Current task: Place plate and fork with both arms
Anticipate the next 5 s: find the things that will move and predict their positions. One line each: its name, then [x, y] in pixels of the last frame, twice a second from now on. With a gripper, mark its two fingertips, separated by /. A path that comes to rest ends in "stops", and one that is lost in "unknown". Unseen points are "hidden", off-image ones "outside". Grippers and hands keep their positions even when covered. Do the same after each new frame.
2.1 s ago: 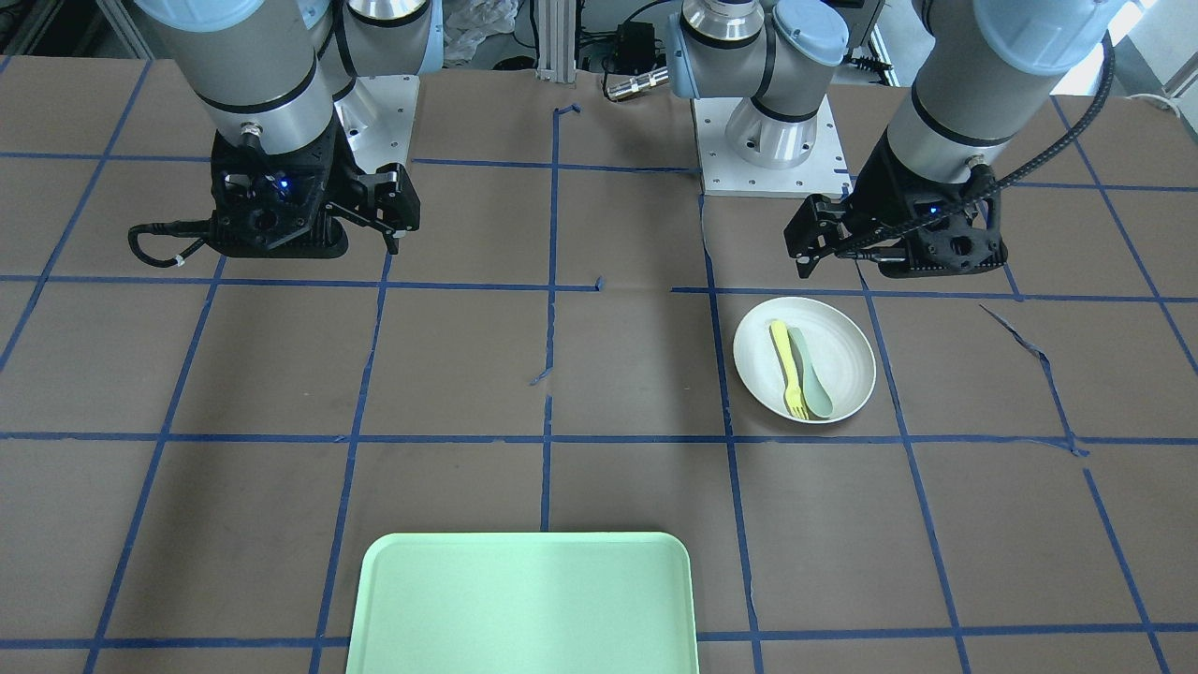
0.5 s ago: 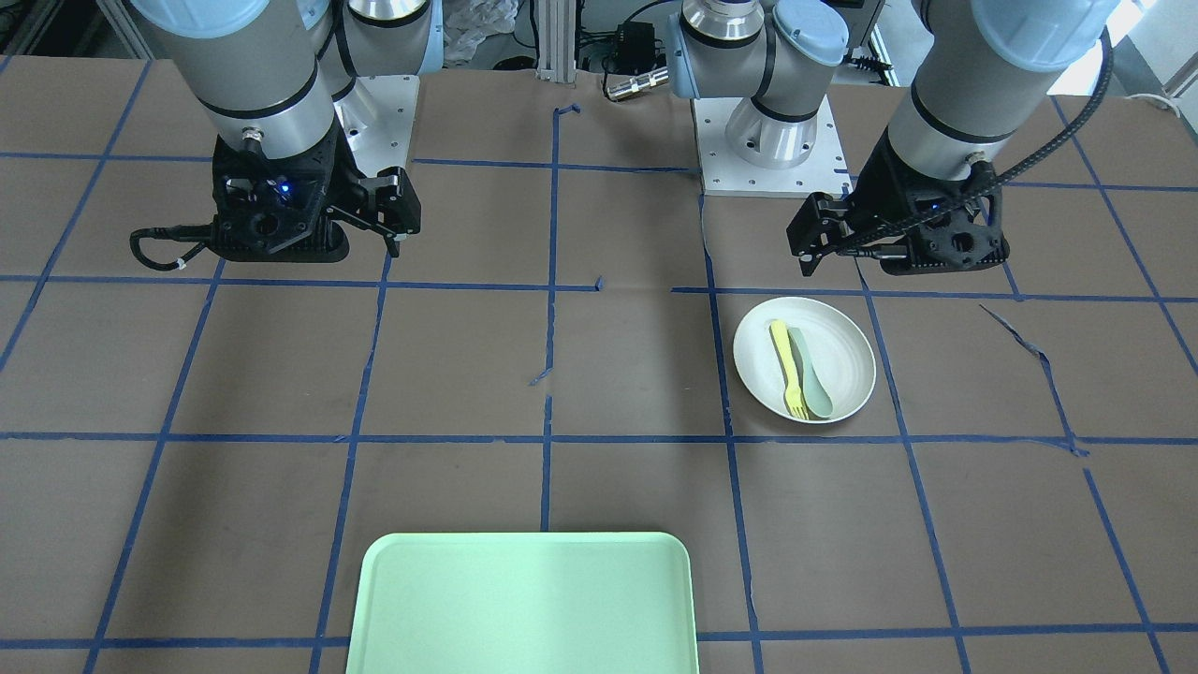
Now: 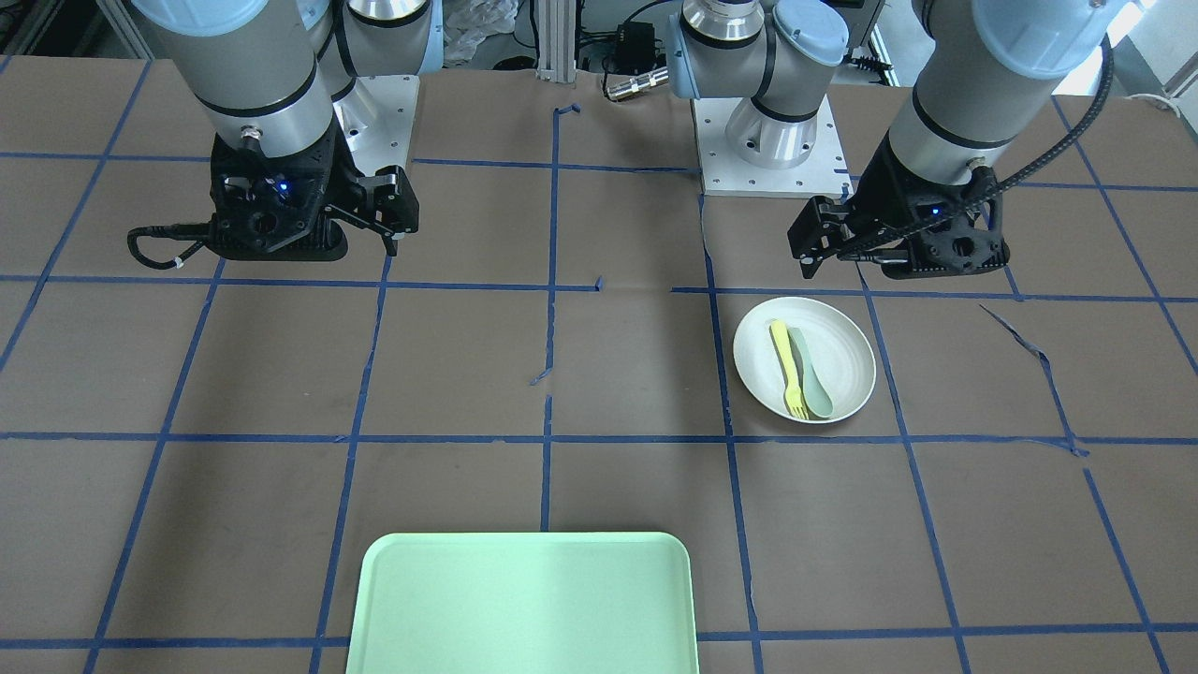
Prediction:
white round plate: [805, 359] [805, 359] [805, 359] [805, 359] [805, 359] [805, 359] [805, 359] [805, 361] [804, 371] [803, 382] [779, 396]
yellow plastic fork: [788, 369] [788, 369] [788, 369] [788, 369] [788, 369] [788, 369] [788, 369] [788, 371] [789, 383] [790, 395] [765, 409]
pale green spoon: [811, 373] [811, 373] [811, 373] [811, 373] [811, 373] [811, 373] [811, 373] [811, 374] [813, 383] [814, 393] [791, 408]
robot's left gripper: [892, 266]/[808, 273] [888, 272]/[805, 279] [900, 283]/[818, 292] [958, 293]/[884, 305] [964, 336]/[899, 348] [931, 365]/[870, 367] [898, 379]/[844, 377] [894, 382]/[842, 375] [880, 382]/[853, 377] [871, 383]/[869, 382] [889, 382]/[886, 382]
robot's right gripper: [391, 250]/[296, 250] [394, 254]/[299, 253] [395, 257]/[300, 257] [395, 260]/[301, 260] [397, 266]/[303, 266] [399, 271]/[306, 271] [399, 272]/[307, 272] [400, 275]/[308, 275] stops

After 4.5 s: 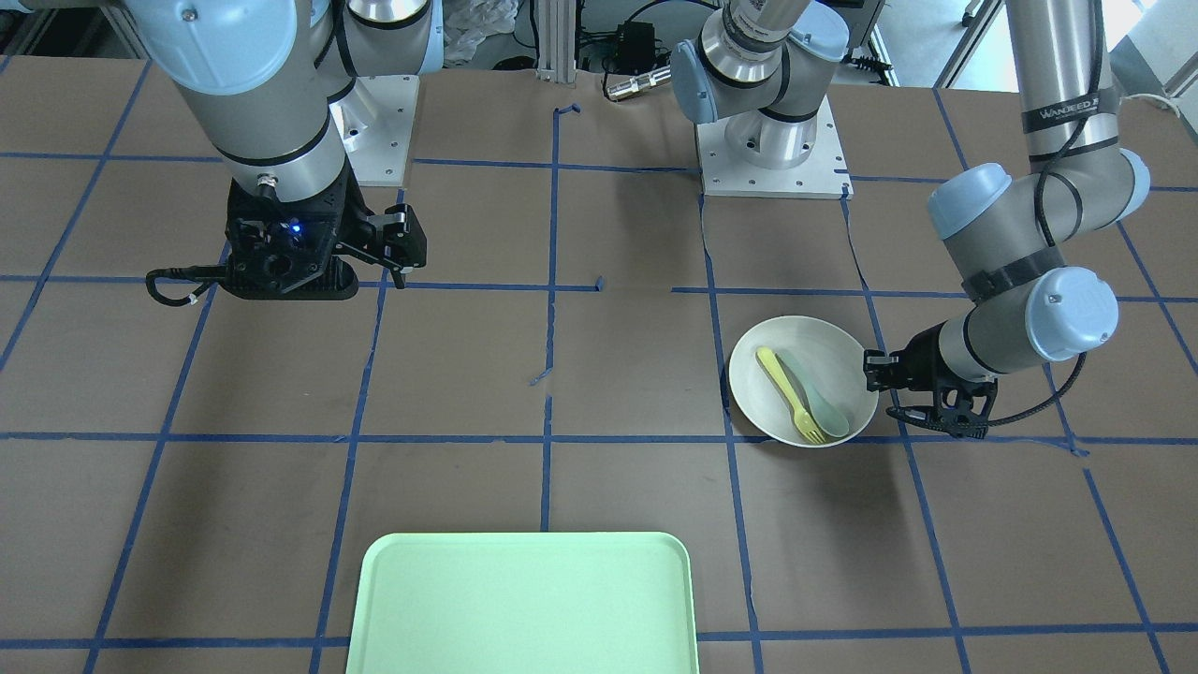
white round plate: [803, 382] [778, 397] [752, 412] [723, 437] [683, 492] [643, 544] [601, 592] [567, 620] [546, 621] [533, 620] [529, 616]
yellow plastic fork: [790, 395] [764, 410] [738, 425] [708, 451] [667, 508] [626, 563] [583, 617] [549, 648] [529, 648] [518, 650] [517, 653]
pale green spoon: [814, 393] [790, 409] [766, 425] [738, 450] [697, 505] [656, 559] [614, 612] [581, 643] [560, 644] [548, 642] [543, 639]
robot's left gripper: [872, 383]/[869, 383] [889, 382]/[886, 382] [861, 406]/[858, 405] [804, 444]/[801, 443] [762, 504]/[759, 504] [725, 564]/[722, 563] [691, 602]/[688, 602] [652, 631]/[649, 631] [632, 631]/[628, 631] [635, 625]/[610, 623] [720, 599]/[643, 592]

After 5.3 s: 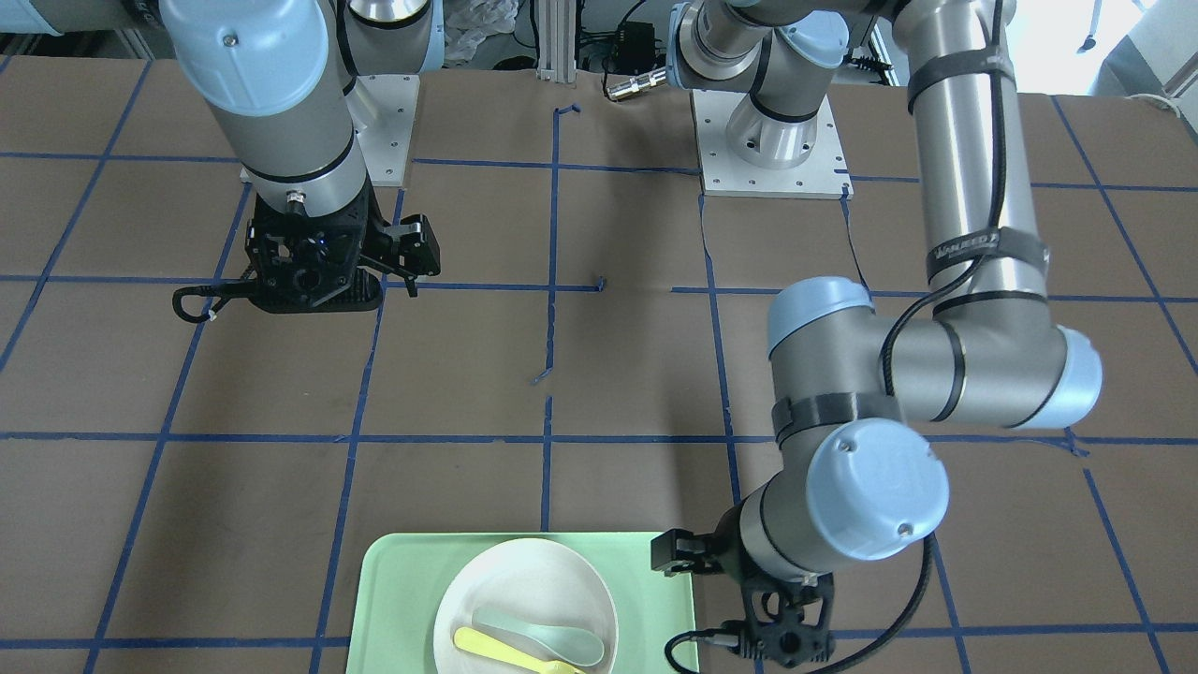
robot's left gripper: [796, 522]/[716, 522] [883, 414]/[806, 423] [921, 371]/[847, 381] [923, 357]/[849, 365] [911, 348]/[839, 356] stops
robot's right gripper: [415, 323]/[325, 329] [426, 383]/[338, 401] [437, 410]/[351, 439] [470, 461]/[388, 496] [481, 537]/[433, 563] [502, 616]/[449, 652] [515, 649]/outside [520, 651]/outside [522, 654]/outside [520, 656]/outside [502, 661]/[498, 664]

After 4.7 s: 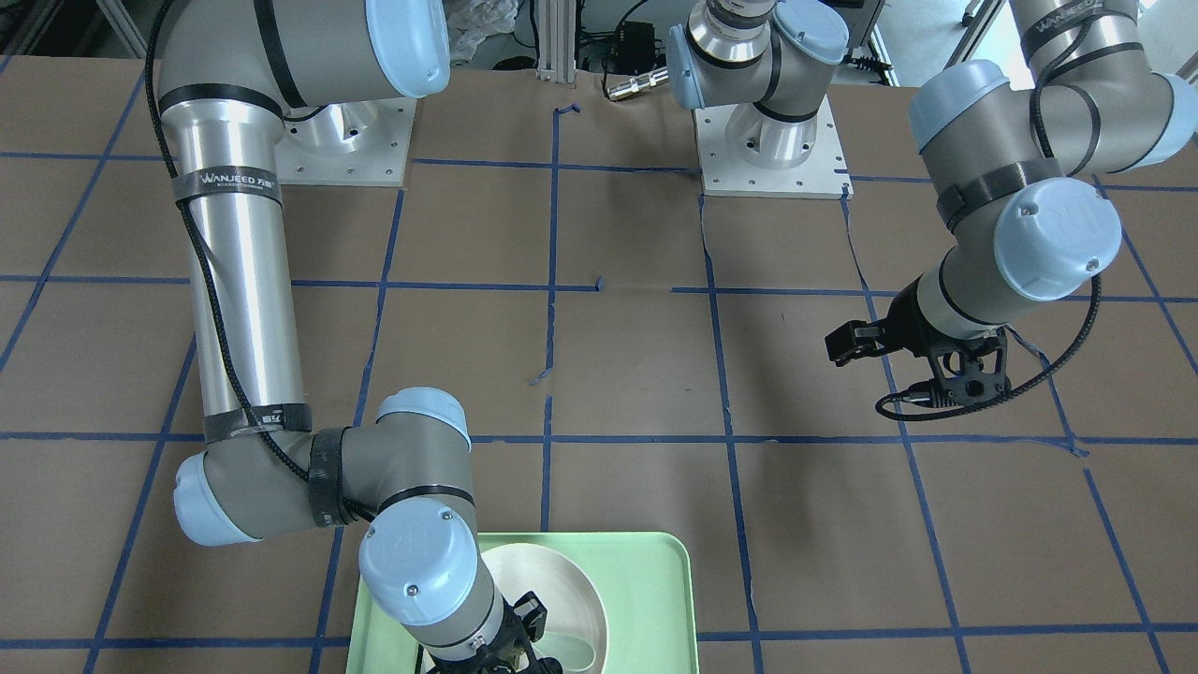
robot's right gripper: [516, 658]/outside [500, 655]/[497, 658] [496, 647]/[492, 649] [522, 648]/outside [531, 632]/outside [520, 644]/outside [516, 643]/outside [514, 651]/outside [508, 659]/outside [498, 672]/outside outside

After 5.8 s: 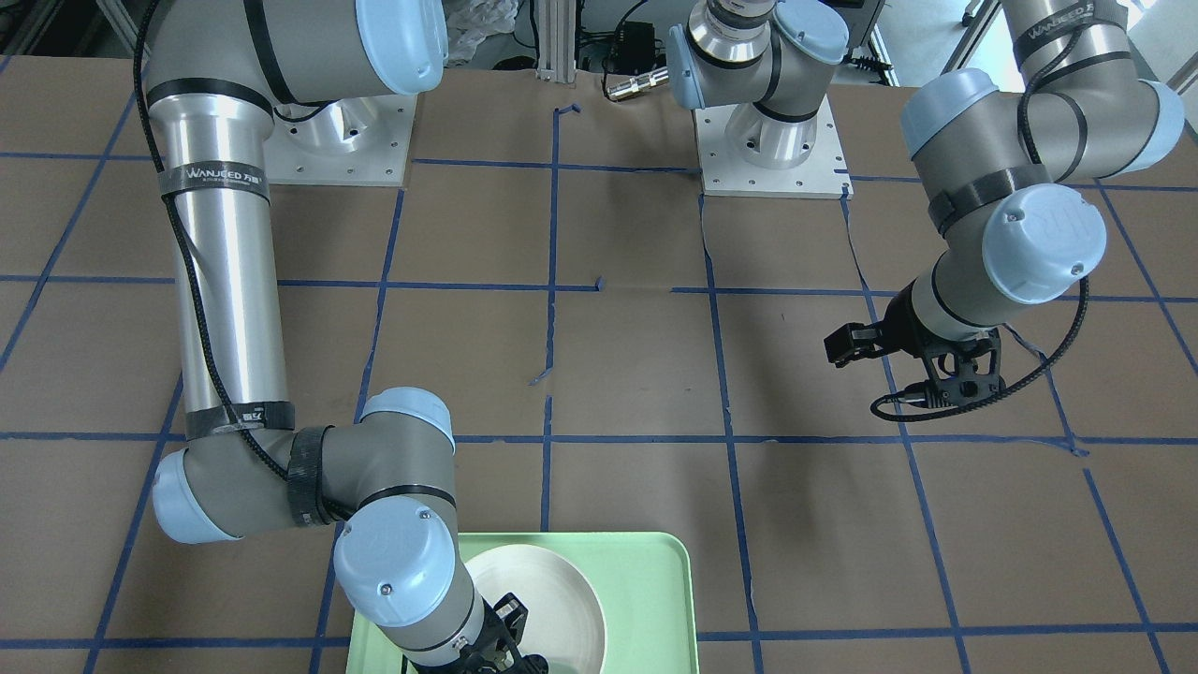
yellow plastic fork: hidden hidden hidden hidden hidden hidden [361, 638] [380, 622] [389, 628] stops
robot's left gripper: [909, 349]/[839, 359] [909, 350]/[839, 360] [909, 352]/[839, 362] [913, 351]/[842, 362] [921, 349]/[850, 360] [921, 349]/[850, 359] [919, 348]/[848, 359] [914, 346]/[843, 356] [912, 345]/[842, 355] [913, 343]/[843, 354] [939, 326]/[863, 338]
robot's right gripper: [498, 662]/outside [500, 652]/outside [499, 641]/[466, 672] [489, 644]/[476, 657] [486, 610]/[473, 622] [466, 609]/[449, 618] [370, 618]/[352, 622] [388, 600]/[372, 600] [398, 617]/[380, 617] [395, 595]/[335, 596] [342, 460]/[249, 464]

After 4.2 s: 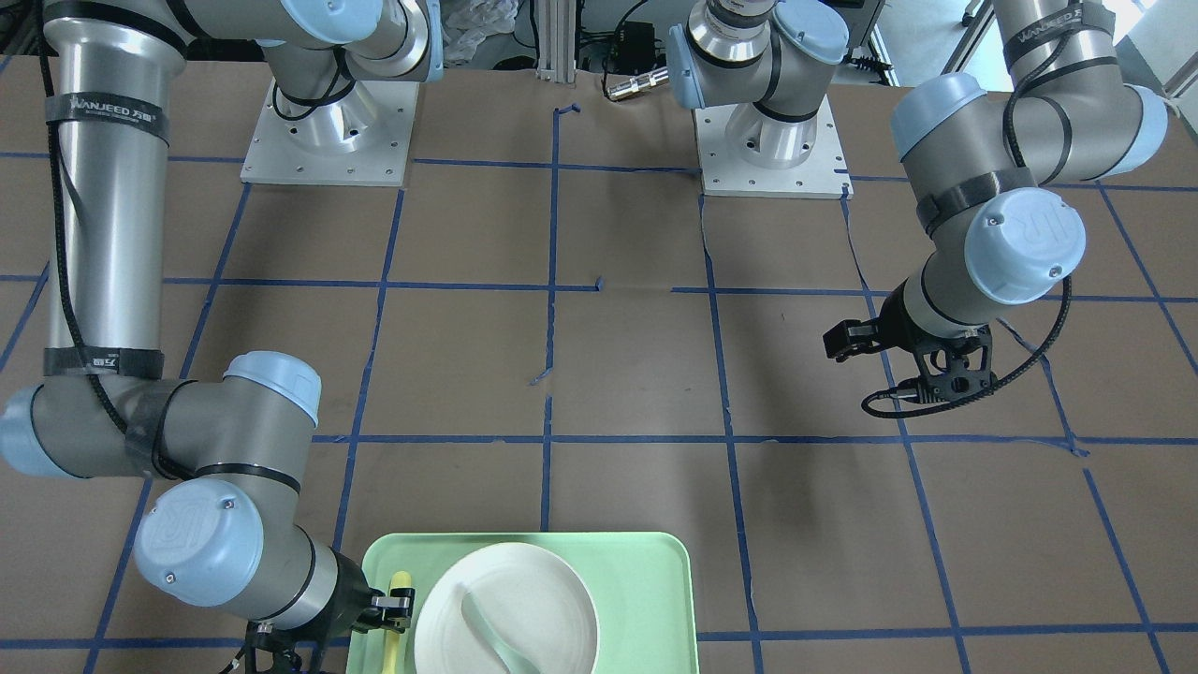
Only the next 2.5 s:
robot's left gripper: [911, 344]/[841, 354] [923, 339]/[850, 350] [958, 305]/[877, 317] [972, 297]/[886, 306] [930, 307]/[848, 311] [923, 310]/[842, 312]
robot's right gripper: [400, 622]/[368, 622] [367, 529]/[280, 532] [331, 386]/[235, 390] [337, 310]/[239, 314] [359, 264]/[261, 267] [372, 264]/[274, 267]

